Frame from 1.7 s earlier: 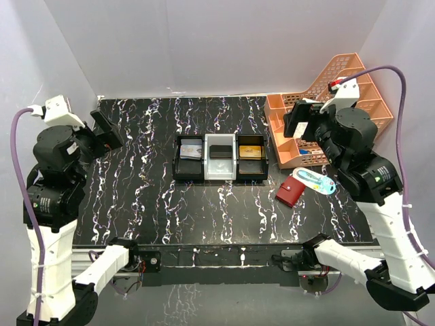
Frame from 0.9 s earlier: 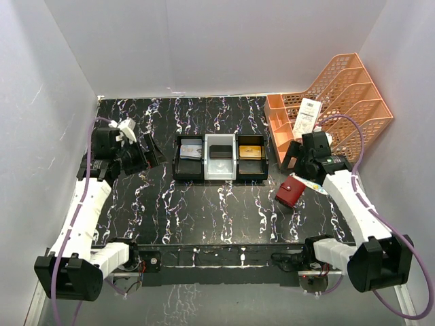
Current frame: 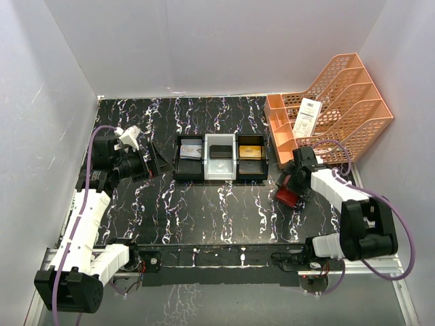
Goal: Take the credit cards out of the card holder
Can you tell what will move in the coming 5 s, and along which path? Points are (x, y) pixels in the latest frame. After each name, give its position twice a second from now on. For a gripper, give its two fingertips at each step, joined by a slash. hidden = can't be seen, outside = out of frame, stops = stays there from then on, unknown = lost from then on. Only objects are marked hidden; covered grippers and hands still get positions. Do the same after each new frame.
red card holder: (290, 192) (283, 202) (275, 212) (270, 213) (265, 213) (262, 211) (248, 215) (233, 219) (222, 222) (219, 220) (218, 218)
robot's left gripper: (156, 173)/(174, 167) (159, 173)/(176, 167) (162, 172)/(178, 167) (178, 187)/(192, 185) (194, 202)/(210, 199) (187, 197)/(207, 194) (184, 195)/(204, 192) (176, 194)/(196, 189) (194, 203)/(212, 200) (206, 206)/(220, 206) (208, 220)/(218, 220)
robot's right gripper: (280, 188)/(298, 198) (273, 200)/(287, 211) (270, 191)/(289, 204) (271, 206)/(285, 217) (235, 221)/(249, 226) (263, 184)/(280, 193) (255, 200)/(269, 207) (219, 208)/(235, 209) (223, 229)/(237, 234) (219, 222)/(231, 230) (219, 208)/(229, 216)

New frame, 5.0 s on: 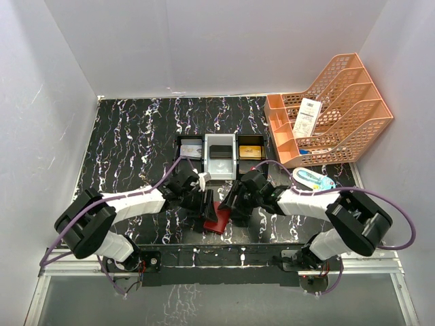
robot's left gripper: (207, 220)/(217, 220) (198, 210)/(212, 210) (206, 213)/(216, 215) (210, 214)/(215, 216) (211, 214)/(214, 216) (206, 212)/(210, 213) (193, 208)/(200, 208) (202, 210)/(213, 212) (203, 211)/(207, 212) (186, 208)/(190, 209) (188, 207)/(202, 210)

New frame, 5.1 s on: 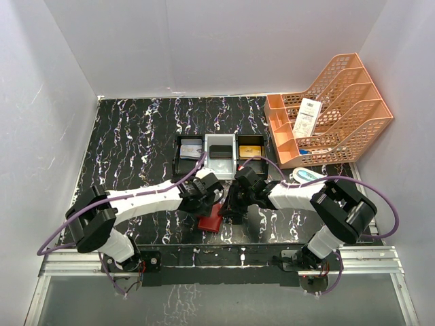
red card holder: (211, 217) (211, 217) (211, 217) (211, 217) (213, 217) (215, 216) (221, 214) (222, 213) (219, 214) (215, 215) (213, 217)
robot's left gripper: (189, 208)/(204, 212) (190, 210)/(202, 214) (189, 209)/(196, 210) (195, 210)/(196, 210) (201, 206)/(203, 206) (208, 205)/(210, 205) (212, 203)/(214, 203) (211, 203)/(212, 203) (196, 211)/(198, 211) (186, 216)/(188, 216) (182, 219)/(184, 218)
robot's right gripper: (220, 213)/(222, 214) (220, 213)/(222, 214) (220, 214)/(222, 215) (219, 214)/(222, 215) (215, 208)/(224, 211) (209, 210)/(224, 214) (219, 208)/(231, 211) (230, 206)/(245, 210) (221, 206)/(234, 209) (215, 212)/(227, 216) (206, 210)/(217, 215)

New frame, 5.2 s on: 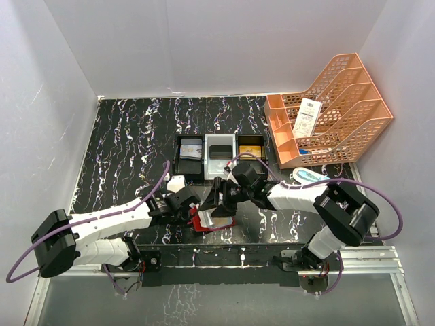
robot's left gripper: (183, 218)/(184, 218) (183, 218)/(185, 217) (178, 216)/(188, 214) (192, 213)/(197, 212) (201, 215)/(204, 213) (195, 224)/(198, 223) stops
robot's right gripper: (200, 209)/(211, 215) (192, 216)/(203, 222) (196, 216)/(204, 220) (201, 216)/(205, 218) (202, 216)/(206, 218) (210, 201)/(219, 204) (222, 203)/(232, 204) (220, 210)/(229, 211) (221, 211)/(227, 212) stops

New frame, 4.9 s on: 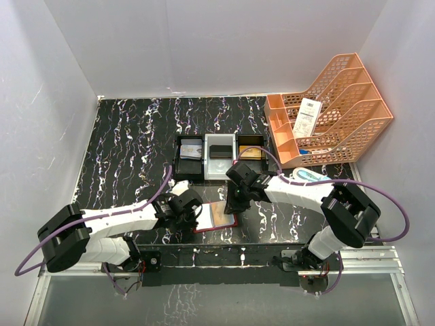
robot's right gripper: (225, 212)/(228, 212) (224, 213)/(230, 214) (226, 212)/(233, 213) (222, 210)/(229, 212) (221, 212)/(228, 213) (219, 212)/(228, 213) (217, 214)/(228, 213) (215, 215)/(224, 215) (207, 213)/(215, 214) (219, 212)/(230, 213) (220, 215)/(231, 216)

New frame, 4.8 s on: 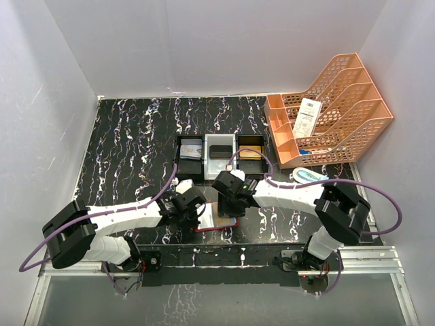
robot's left gripper: (194, 223)/(197, 223) (194, 223)/(197, 223) (194, 223)/(197, 223) (194, 223)/(197, 223) (194, 223)/(197, 223) (194, 223)/(197, 223) (194, 223)/(197, 223) (195, 223)/(197, 223) (191, 223)/(194, 223) (189, 220)/(199, 217) (198, 217)/(207, 216)
robot's right gripper: (220, 215)/(230, 216) (220, 214)/(232, 215) (219, 215)/(229, 215) (219, 214)/(230, 214) (219, 214)/(230, 214) (215, 216)/(227, 216) (213, 214)/(224, 215) (201, 211)/(212, 212) (192, 215)/(203, 216) (203, 208)/(212, 210) (207, 213)/(213, 214)

